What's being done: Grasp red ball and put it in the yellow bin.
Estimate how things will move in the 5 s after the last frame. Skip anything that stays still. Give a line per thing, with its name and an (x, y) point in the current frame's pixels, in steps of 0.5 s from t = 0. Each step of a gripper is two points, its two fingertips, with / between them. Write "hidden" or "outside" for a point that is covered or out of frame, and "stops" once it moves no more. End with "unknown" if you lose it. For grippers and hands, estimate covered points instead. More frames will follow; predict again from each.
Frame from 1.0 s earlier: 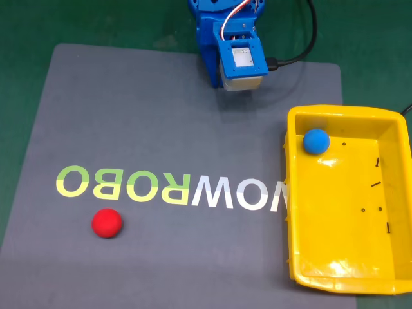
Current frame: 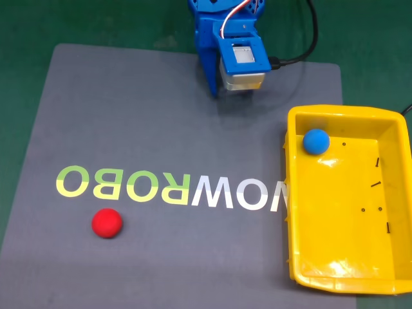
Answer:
red ball: (107, 223) (107, 223) (107, 223) (107, 223) (100, 230) (103, 228) hidden hidden (286, 167) (301, 176) (316, 186)
blue gripper: (214, 95)/(221, 94) (167, 112)/(212, 118) (106, 168)/(151, 177) (86, 196)/(127, 209) (84, 214)/(124, 226) (86, 222)/(126, 234) (96, 218)/(126, 228) (167, 195)/(200, 195) (277, 171)/(313, 158) (312, 167)/(351, 149) (346, 162)/(388, 141)

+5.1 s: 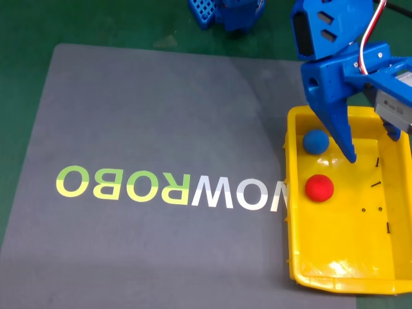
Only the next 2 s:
blue gripper: (353, 162)/(396, 140) (284, 131)/(307, 120) (221, 105)/(228, 103) (206, 93)/(212, 92) (206, 87)/(212, 86)

